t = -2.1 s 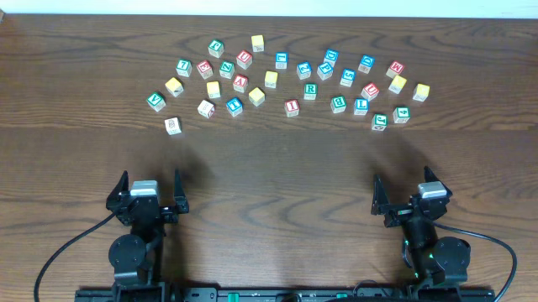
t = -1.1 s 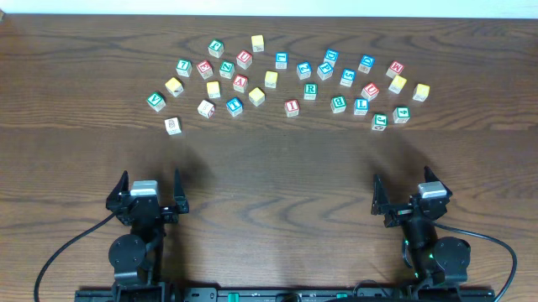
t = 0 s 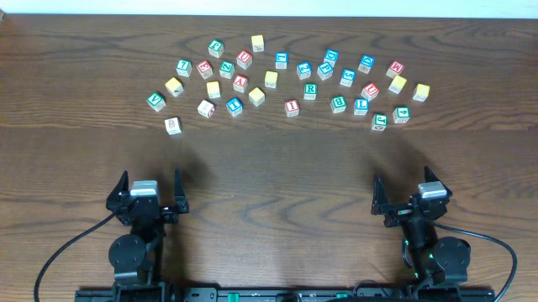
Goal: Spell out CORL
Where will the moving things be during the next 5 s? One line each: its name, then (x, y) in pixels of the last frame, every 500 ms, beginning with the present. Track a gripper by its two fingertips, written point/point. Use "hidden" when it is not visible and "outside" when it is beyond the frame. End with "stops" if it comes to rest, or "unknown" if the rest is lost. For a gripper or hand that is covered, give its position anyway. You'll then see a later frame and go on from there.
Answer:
robot's left gripper: (129, 172)/(175, 171) (129, 172)/(175, 171) (129, 172)/(175, 171) (129, 172)/(175, 171) (129, 172)/(175, 171) (129, 172)/(175, 171) (129, 172)/(175, 171) (129, 172)/(175, 171) (129, 173)/(175, 171) (123, 156)/(171, 156) (124, 114)/(172, 117)

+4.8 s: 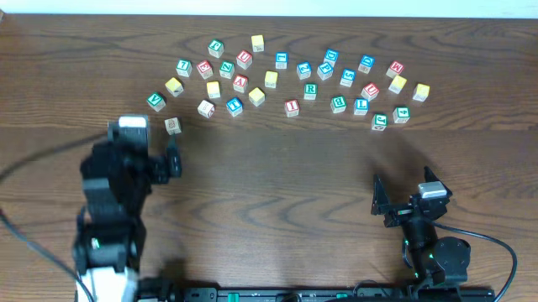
yellow letter C block: (214, 90) (214, 90) (214, 90) (214, 90) (214, 90) (214, 90) (214, 90) (215, 90) (215, 90) (212, 85) (227, 111)
robot's left gripper: (124, 131)/(172, 133) (131, 84)/(176, 87) (160, 69)/(201, 72) (171, 62)/(205, 58) (198, 82)/(224, 80) (202, 86)/(222, 84) (205, 83)/(223, 82) (208, 85)/(221, 84) (209, 86)/(219, 85) (197, 67)/(208, 66) (227, 105)/(238, 106)

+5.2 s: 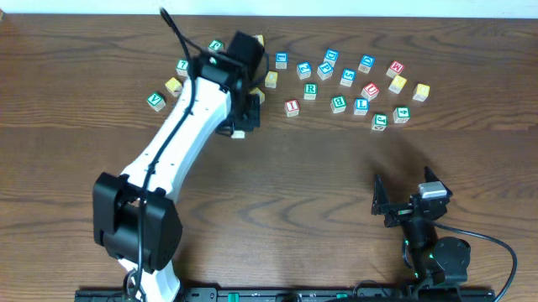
yellow letter C block: (238, 130) (241, 141) (245, 140) (248, 140) stops
robot's left gripper: (232, 124)/(243, 124) (234, 141)/(244, 141) (241, 132)/(251, 132) (245, 134)/(255, 135) (243, 135)/(259, 136) (240, 136)/(261, 138) (233, 115)/(258, 118) (190, 117)/(217, 117) (179, 119)/(206, 117) stops
robot's right gripper: (377, 175)/(422, 168) (377, 175)/(422, 168) (377, 175)/(422, 168) (377, 175)/(422, 168) (377, 175)/(422, 168) (377, 175)/(422, 168) (377, 175)/(422, 168) (377, 175)/(422, 168) (377, 175)/(422, 168) (377, 174)/(423, 167) (383, 167)/(431, 160)

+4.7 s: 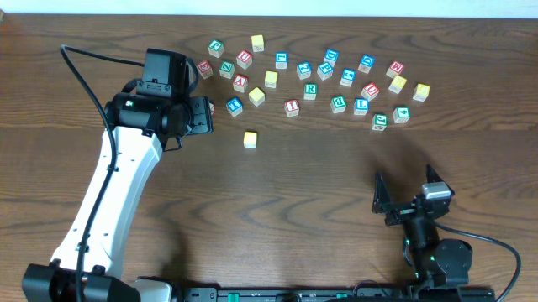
robot's left gripper: (179, 118)/(206, 115) (179, 117)/(206, 114) (179, 117)/(206, 114) (179, 117)/(206, 114) (179, 117)/(206, 115) (179, 118)/(206, 115) (179, 119)/(206, 116) (179, 119)/(206, 116) (179, 117)/(206, 115) (181, 111)/(207, 107) (166, 116)/(194, 112)
robot's right gripper: (379, 173)/(424, 166) (385, 163)/(434, 156) (381, 127)/(430, 116) (367, 97)/(411, 85) (357, 60)/(397, 50) (346, 61)/(380, 58) (320, 62)/(354, 58) (310, 64)/(344, 61) (306, 73)/(338, 73) (304, 74)/(336, 74) (272, 52)/(302, 53)

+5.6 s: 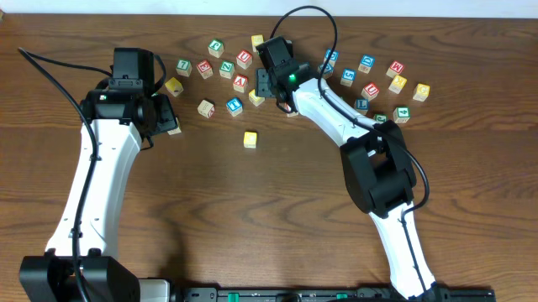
robot's right gripper: (261, 80)/(283, 80) (261, 71)/(280, 72) (266, 72)/(278, 73) (266, 73)/(278, 74) (268, 76)/(277, 77) (270, 67)/(278, 67) (290, 81)/(299, 81) (278, 127)/(286, 126) (266, 139)/(274, 138) (264, 138)/(272, 138) (260, 138)/(273, 138)

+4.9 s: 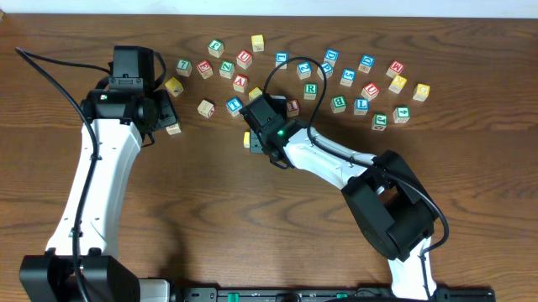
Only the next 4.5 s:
robot's right gripper: (260, 137)/(273, 137) (258, 140)/(274, 139) (258, 107)/(283, 105) (299, 77)/(324, 78) (297, 88)/(320, 89) (298, 88)/(321, 89) (299, 86)/(321, 87) (299, 89)/(321, 90) (302, 87)/(320, 88) (306, 87)/(318, 87)

